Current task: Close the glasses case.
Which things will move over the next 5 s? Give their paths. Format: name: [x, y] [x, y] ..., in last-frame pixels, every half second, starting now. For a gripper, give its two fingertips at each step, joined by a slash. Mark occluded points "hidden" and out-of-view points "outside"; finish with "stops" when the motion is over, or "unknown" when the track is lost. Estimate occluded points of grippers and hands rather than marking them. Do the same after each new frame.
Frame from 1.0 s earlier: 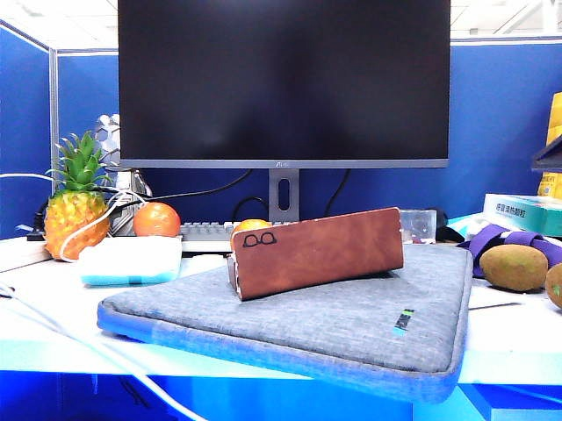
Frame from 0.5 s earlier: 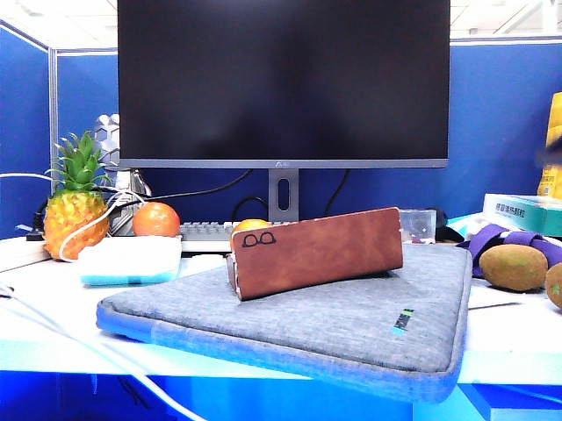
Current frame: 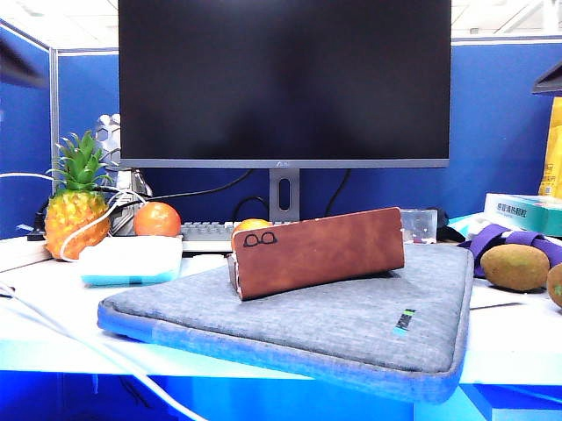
brown leather glasses case: [316, 253] [316, 253] [316, 253] [316, 253] [306, 249] [309, 252] [309, 252] [309, 252] [308, 252] [299, 253] [292, 260]
robot's left gripper: outside/[42, 83] [97, 119]/[134, 99] [120, 149]/[154, 130] [125, 159]/[157, 135] [127, 154]/[159, 130] [133, 170]/[166, 148] [143, 123]/[172, 100] [136, 135]/[166, 113] [135, 157]/[166, 136] stops
robot's right gripper: [544, 85]/outside [552, 62]/[553, 62] [393, 158]/[393, 158] [359, 220]/[359, 220] [340, 244]/[340, 245] [300, 178]/[301, 179] [345, 143]/[345, 143] [350, 218]/[350, 218] [340, 236]/[340, 236] [327, 247]/[327, 247] [297, 194]/[298, 194]

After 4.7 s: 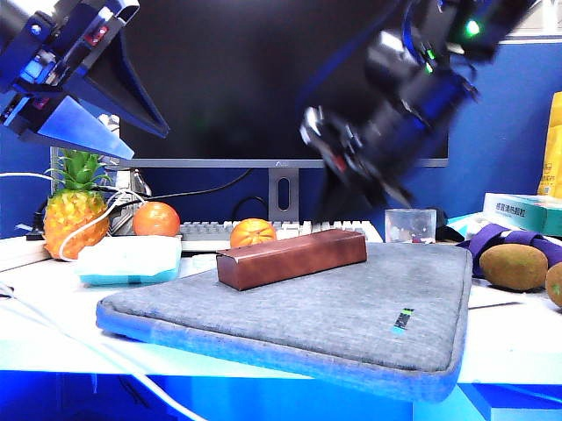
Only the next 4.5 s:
robot's left gripper: [135, 157]/[166, 136] [137, 118]/[154, 106] outside outside outside outside outside outside outside outside
robot's right gripper: [309, 227]/[310, 227] [312, 121]/[313, 121] outside outside [516, 103]/[517, 103] [558, 9]/[558, 9] [550, 88]/[550, 88] outside outside outside

